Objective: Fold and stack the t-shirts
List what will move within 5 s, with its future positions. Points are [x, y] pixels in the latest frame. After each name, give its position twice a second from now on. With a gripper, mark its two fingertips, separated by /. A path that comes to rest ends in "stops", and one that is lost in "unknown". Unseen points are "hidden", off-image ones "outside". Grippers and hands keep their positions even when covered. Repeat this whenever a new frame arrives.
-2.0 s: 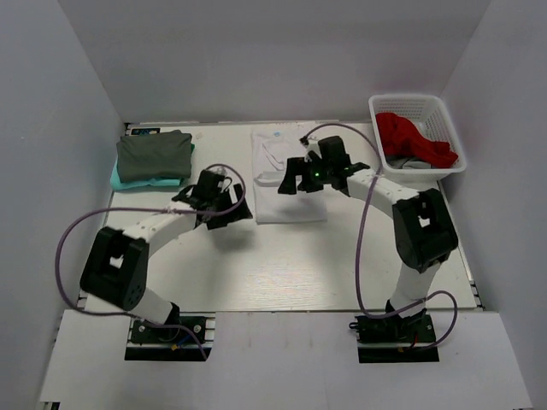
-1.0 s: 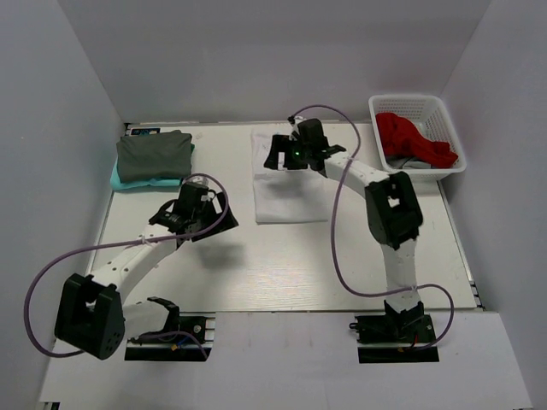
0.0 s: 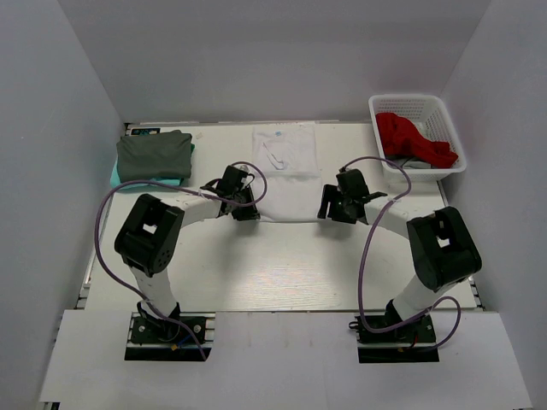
white t-shirt: [288, 175] [287, 182] [289, 225] [287, 234] [285, 231] [281, 223] [277, 219] [276, 218] [275, 216] [272, 212] [274, 212]
robot's left gripper: [256, 217]/[259, 216] [258, 222]/[258, 222] [265, 264]/[265, 264] [260, 252]/[260, 252] [252, 237]/[252, 237] [246, 211]/[246, 211] [227, 200]/[248, 188] [249, 182]/[266, 173] [248, 200]/[262, 189] [237, 175]/[253, 165] [252, 216]/[268, 208]
robot's right gripper: [319, 215]/[337, 218] [319, 221]/[319, 221] [328, 255]/[328, 255] [325, 229]/[325, 229] [318, 207]/[318, 207] [309, 192]/[309, 192] [287, 172]/[305, 176] [286, 172]/[302, 174] [278, 181]/[291, 186] [280, 173]/[296, 176] [273, 208]/[287, 209]

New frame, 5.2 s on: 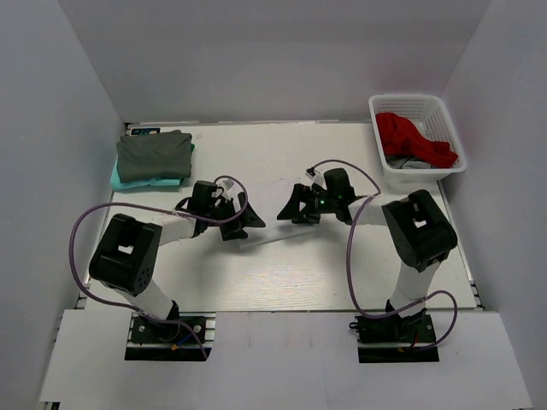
white t-shirt: [274, 212] [274, 212] [274, 212] [274, 211] [269, 202] [238, 175] [198, 152] [179, 138] [173, 137] [167, 133] [166, 145]
robot's left gripper: [246, 234]/[263, 225] [223, 199]/[246, 190] [221, 217]/[245, 209] [244, 215]/[251, 213] [240, 198]/[242, 198] [218, 160]/[219, 160] [179, 133]/[181, 134] [162, 120]/[164, 120] [149, 124]/[151, 124] [149, 114]/[151, 115] [144, 128]/[146, 128]
robot's right gripper: [278, 217]/[292, 220] [287, 197]/[303, 196] [306, 197]/[327, 197] [311, 200]/[334, 201] [315, 201]/[338, 202] [319, 202]/[343, 203] [316, 202]/[340, 204] [311, 201]/[334, 202] [307, 199]/[330, 201] [302, 201]/[324, 202] [299, 197]/[321, 199]

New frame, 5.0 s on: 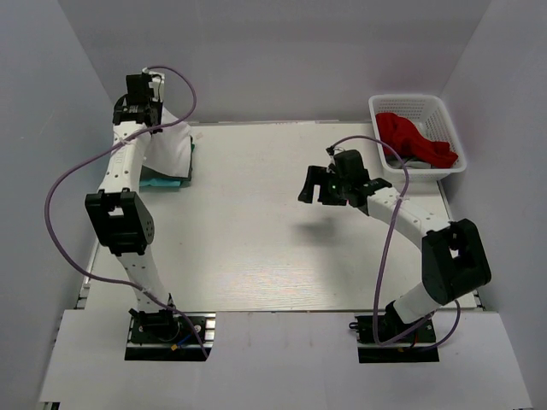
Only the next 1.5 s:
white t-shirt: [166, 145] [152, 155] stops
robot's left gripper: [145, 127]/[147, 127] [110, 137]/[138, 139] [124, 127]/[153, 122] [205, 204]/[227, 199]
robot's right gripper: [299, 197]/[322, 199] [299, 195]/[321, 197] [305, 201]/[327, 203] [323, 230]/[345, 231]

